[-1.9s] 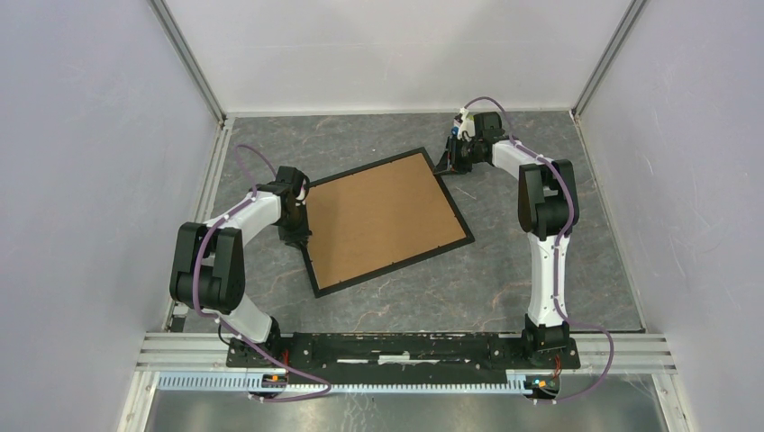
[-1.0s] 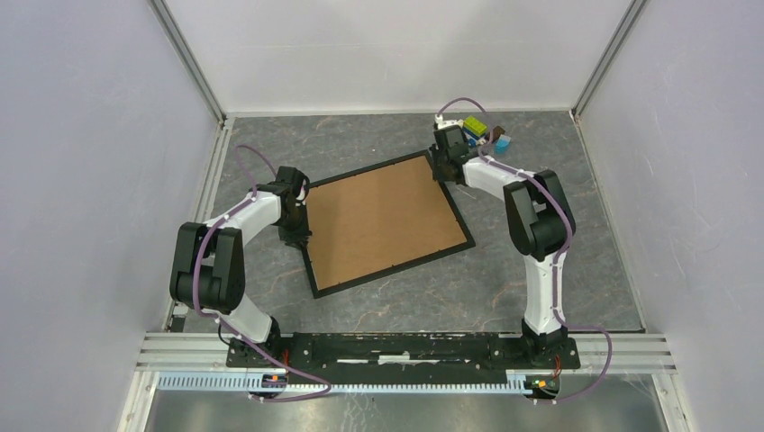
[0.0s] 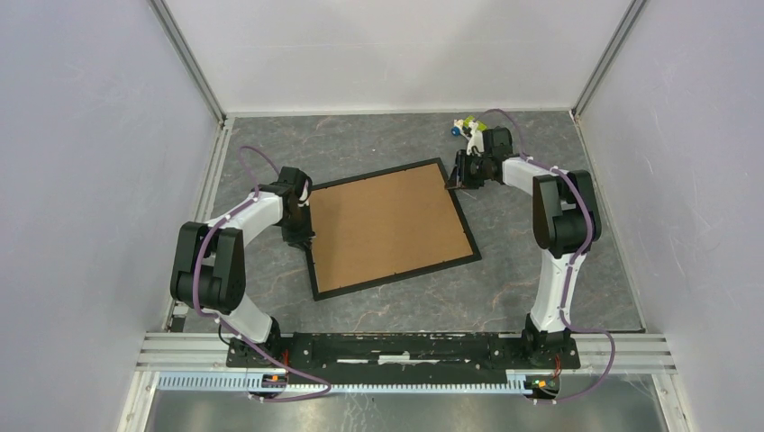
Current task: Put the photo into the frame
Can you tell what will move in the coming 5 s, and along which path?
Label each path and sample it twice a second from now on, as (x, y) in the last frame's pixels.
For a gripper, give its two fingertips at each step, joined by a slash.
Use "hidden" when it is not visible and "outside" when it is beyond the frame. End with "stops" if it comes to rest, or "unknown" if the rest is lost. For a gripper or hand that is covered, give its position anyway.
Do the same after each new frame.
robot's left gripper: (307, 247)/(310, 247) (307, 247)/(310, 247) (307, 247)/(310, 247) (308, 247)/(311, 247) (309, 248)/(312, 247) (307, 240)/(323, 237) (361, 244)/(381, 253) (380, 260)/(403, 279) (385, 265)/(407, 289) stops
robot's right gripper: (446, 186)/(452, 186) (447, 186)/(451, 187) (448, 185)/(451, 185) (440, 175)/(444, 175) (435, 172)/(443, 168) (455, 156)/(478, 155) (466, 225)/(482, 235) (458, 238)/(466, 246) (455, 240)/(462, 248) (454, 241)/(459, 247) (455, 242)/(455, 242)

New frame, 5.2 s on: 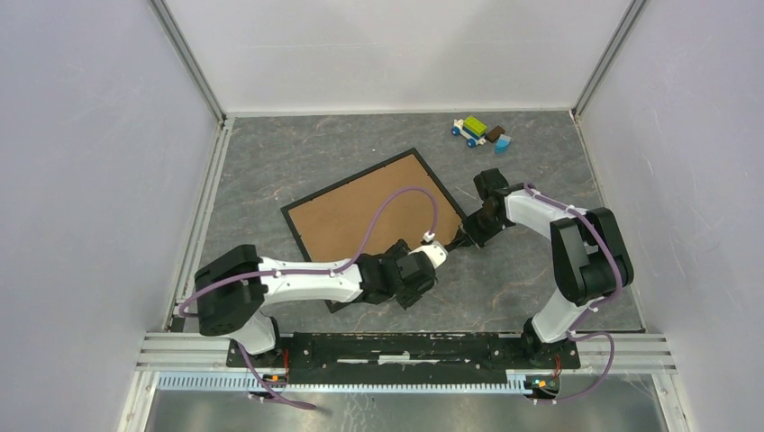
black picture frame with cat photo: (375, 224) (377, 228) (377, 227) (379, 219) (386, 211) (373, 203) (353, 196) (346, 216) (346, 226) (324, 229) (313, 230)
robot's left gripper: (391, 266)/(411, 289) (398, 264)/(414, 287) (405, 255)/(410, 269) (404, 252)/(405, 257) (422, 213)/(425, 218) (413, 180)/(418, 185) (345, 146)/(351, 147) (297, 181)/(301, 180) (283, 215)/(288, 213) (252, 224)/(257, 222) (217, 203)/(245, 190)
robot's right gripper: (456, 245)/(456, 245) (458, 248)/(458, 248) (457, 247)/(457, 247) (454, 229)/(464, 245) (520, 141)/(551, 153) (560, 145)/(598, 159) (551, 150)/(588, 163) (493, 176)/(526, 177) (434, 231)/(455, 226) (416, 240)/(435, 233) (440, 211)/(466, 198)

